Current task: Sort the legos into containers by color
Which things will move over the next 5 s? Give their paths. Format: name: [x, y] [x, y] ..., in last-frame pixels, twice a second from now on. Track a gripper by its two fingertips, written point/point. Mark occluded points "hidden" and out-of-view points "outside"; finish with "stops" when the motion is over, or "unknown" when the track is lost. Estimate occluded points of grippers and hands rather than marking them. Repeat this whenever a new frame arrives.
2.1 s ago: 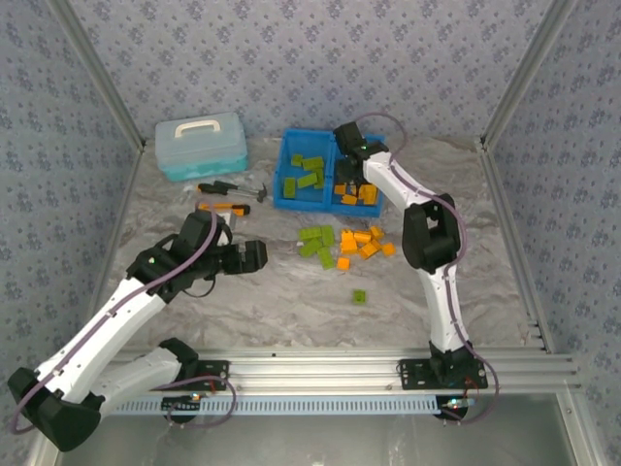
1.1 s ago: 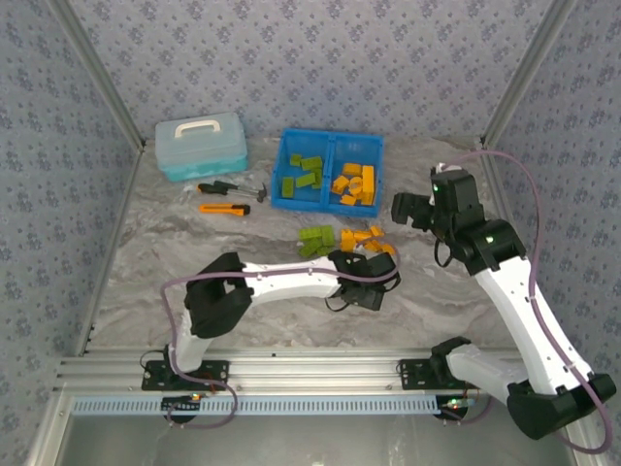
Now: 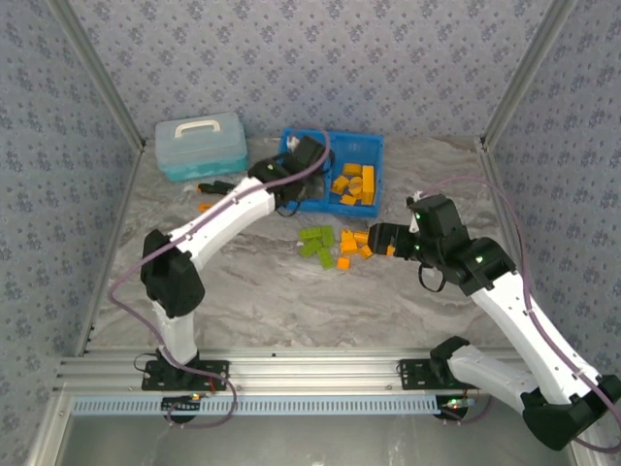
small orange lego: [347, 235] [347, 235] [347, 235] [347, 235] hidden hidden hidden hidden hidden [338, 182] [338, 182]
small orange lego: [341, 183] [341, 183] [341, 183] [341, 183] hidden hidden hidden hidden [340, 186] [337, 194] [337, 195]
robot's left gripper: [304, 185]/[315, 184] [291, 159]/[304, 157] [291, 149]/[309, 147] [266, 219]/[297, 221] [241, 244]/[275, 244] [241, 245]/[276, 244] [240, 245]/[275, 243] [239, 245]/[274, 242] [243, 249]/[277, 246] [284, 255]/[316, 261] [297, 247]/[316, 255]
robot's right gripper: [375, 235]/[412, 239] [371, 242]/[407, 247] [372, 243]/[408, 248] [350, 252]/[378, 253] [332, 229]/[355, 228] [336, 231]/[352, 230] [339, 234]/[350, 233] [343, 206]/[353, 206] [345, 159]/[360, 160] [351, 153]/[377, 154] [368, 207]/[403, 208]

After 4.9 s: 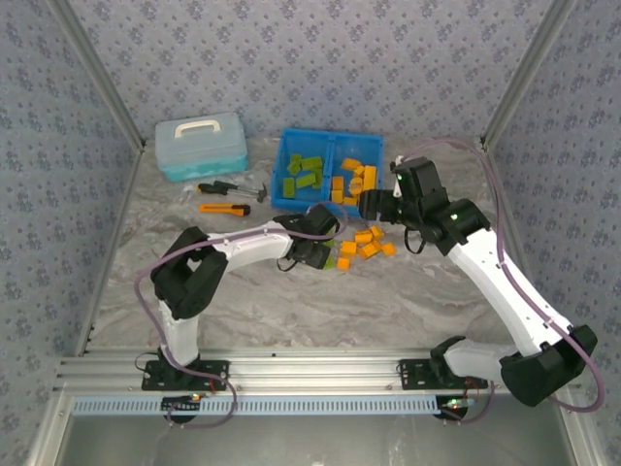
rectangular green lego: hidden hidden hidden hidden [305, 245] [303, 245] [302, 241] hidden [298, 174] stops
robot's left gripper: [297, 248]/[318, 257] [300, 246]/[312, 252] [304, 243]/[308, 245] [305, 242]/[308, 243] [295, 228]/[316, 236] [292, 242]/[307, 247] [301, 221]/[310, 225] [292, 144]/[303, 145] [288, 144]/[314, 147] [247, 212]/[281, 216] [239, 236]/[273, 237]
robot's right gripper: [367, 201]/[401, 202] [369, 209]/[403, 211] [368, 210]/[403, 212] [366, 211]/[401, 214] [365, 213]/[400, 215] [366, 213]/[402, 215] [366, 213]/[402, 215] [364, 214]/[401, 217] [358, 235]/[394, 236] [339, 254]/[365, 256] [332, 241]/[355, 244]

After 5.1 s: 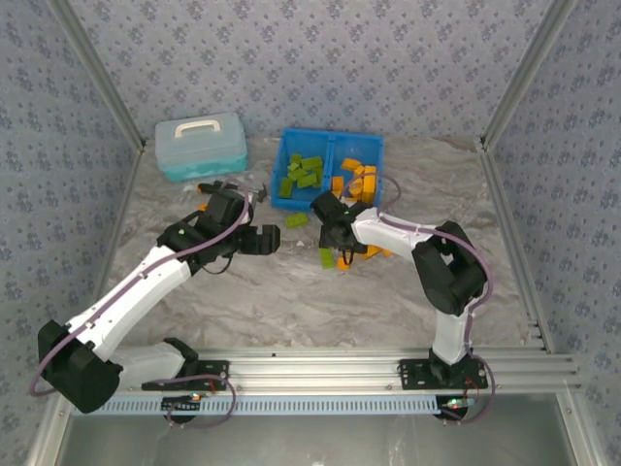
orange lego block: hidden [348, 249] [348, 249] hidden hidden [343, 170] [343, 170] [343, 170] [343, 170] [343, 170] hidden
robot's left gripper: [239, 236]/[273, 237] [241, 235]/[275, 235] [240, 235]/[274, 236] [239, 236]/[274, 236] [236, 241]/[271, 241] [236, 241]/[271, 241] [241, 242]/[276, 242] [260, 248]/[294, 254] [264, 249]/[298, 258] [273, 239]/[307, 248] [275, 241]/[309, 253]
robot's right gripper: [331, 240]/[356, 244] [340, 236]/[365, 238] [346, 242]/[359, 244] [343, 209]/[358, 212] [345, 163]/[360, 164] [357, 163]/[388, 165] [367, 254]/[399, 267] [356, 254]/[381, 265] [369, 262]/[378, 265] [359, 192]/[370, 194] [346, 175]/[357, 177]

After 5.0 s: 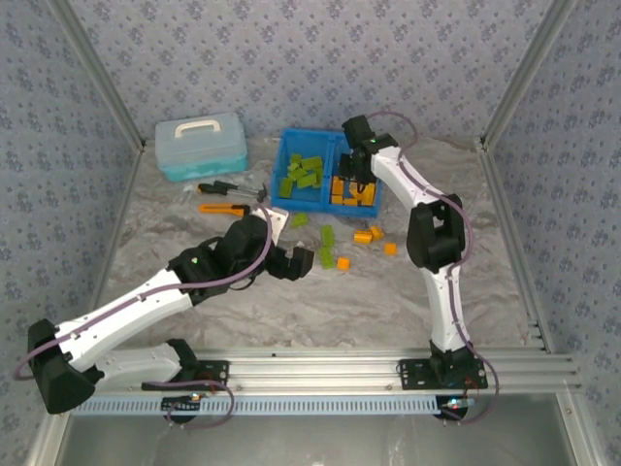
rectangular green lego: [326, 257] [326, 257] hidden hidden [326, 259] [320, 254] hidden [302, 193] [310, 194] stops
robot's left gripper: [275, 241]/[309, 253] [276, 250]/[308, 255] [307, 256]/[334, 255] [315, 257]/[335, 256] [315, 256]/[329, 255] [311, 256]/[320, 256] [280, 148]/[290, 147] [289, 150]/[307, 152] [286, 183]/[310, 181] [306, 238]/[330, 237] [314, 238]/[332, 237]
robot's right gripper: [346, 175]/[356, 177] [348, 164]/[367, 167] [383, 191]/[423, 199] [393, 203]/[433, 212] [397, 204]/[436, 213] [397, 204]/[437, 213] [396, 204]/[435, 214] stops

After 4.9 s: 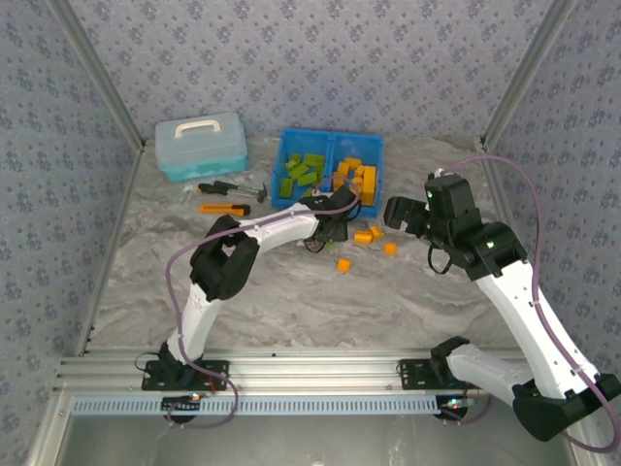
rectangular green lego: [327, 235] hidden hidden [302, 186] [306, 183] [308, 183] [308, 183] hidden hidden hidden hidden
robot's left gripper: [315, 233]/[337, 232] [315, 239]/[325, 238] [298, 175]/[309, 174] [293, 155]/[307, 156] [271, 160]/[293, 157] [264, 233]/[297, 227] [278, 227]/[310, 224] [280, 224]/[308, 221] [284, 225]/[303, 222] [281, 196]/[302, 193] [289, 142]/[310, 139]
robot's right gripper: [395, 208]/[434, 218] [394, 208]/[433, 218] [394, 208]/[433, 218] [394, 209]/[433, 219] [392, 208]/[430, 219] [386, 209]/[424, 219] [385, 209]/[423, 219] stops

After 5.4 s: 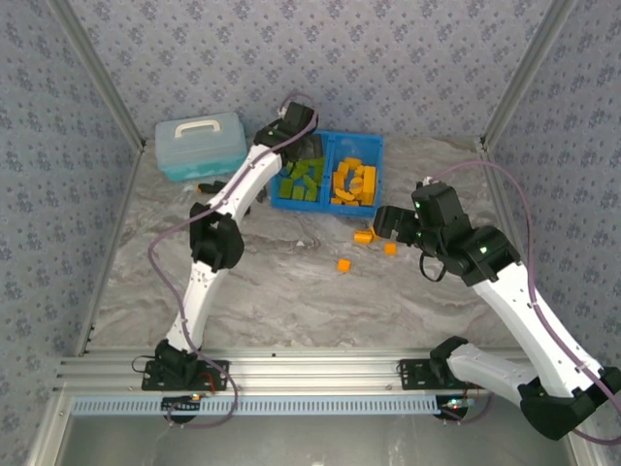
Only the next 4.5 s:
square orange lego: [343, 265] [343, 265] [344, 265] [344, 266] hidden [342, 185] stops
robot's left gripper: [285, 150]/[313, 146] [253, 166]/[289, 164] [248, 258]/[279, 263] [247, 253]/[278, 257] [247, 250]/[278, 253] [255, 250]/[283, 255] [259, 246]/[288, 251] [266, 250]/[294, 255] stops
robot's right gripper: [383, 218]/[422, 226] [351, 248]/[386, 254] [332, 261]/[357, 265] [342, 261]/[352, 263] [348, 166]/[359, 169] [341, 155]/[361, 160] [372, 196]/[406, 199] [380, 246]/[412, 250] [386, 248]/[399, 250] [393, 223]/[403, 225]

